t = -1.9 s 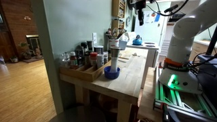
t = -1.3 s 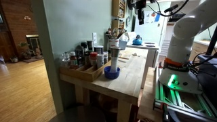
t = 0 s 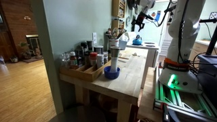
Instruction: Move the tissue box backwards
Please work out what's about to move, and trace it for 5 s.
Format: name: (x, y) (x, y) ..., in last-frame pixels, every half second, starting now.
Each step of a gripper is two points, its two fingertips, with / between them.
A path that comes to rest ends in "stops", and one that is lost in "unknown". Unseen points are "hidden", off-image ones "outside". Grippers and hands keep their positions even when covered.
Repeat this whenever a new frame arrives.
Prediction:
gripper: (139, 32)/(132, 29) (138, 32)/(132, 30) (137, 32)/(131, 29) (136, 36)/(131, 32) (133, 39)/(128, 36) (131, 41)/(125, 38) (131, 43)/(126, 40) (129, 43)/(125, 40) (128, 43)/(124, 40) (127, 44)/(125, 41) (126, 43)/(125, 42)

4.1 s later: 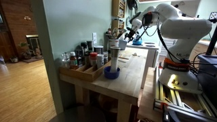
blue tissue box: (122, 44) (122, 44) (123, 44) (126, 43) (128, 43) stops
gripper: (128, 43)/(124, 40) (127, 43)/(125, 42) (127, 43)/(126, 42) (132, 41)/(130, 40) (133, 42)/(131, 41) (133, 42)/(131, 41) (137, 38)/(132, 36) (139, 29)/(133, 27) (140, 25)/(135, 24) (140, 25)/(136, 24) (139, 35)/(135, 34)

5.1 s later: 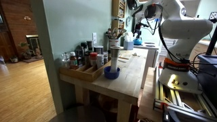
blue tissue box: (129, 44) (128, 44) (127, 44) (127, 44) (126, 43) (126, 43) (124, 43) stops
gripper: (138, 38)/(134, 37) (135, 44)/(132, 43) (130, 43)/(130, 43) (131, 42)/(131, 42) (131, 41)/(131, 41) (130, 42)/(130, 42) (129, 41)/(129, 41) (126, 44)/(126, 44) (126, 44)/(126, 44) (129, 46)/(129, 46) (135, 41)/(135, 41)

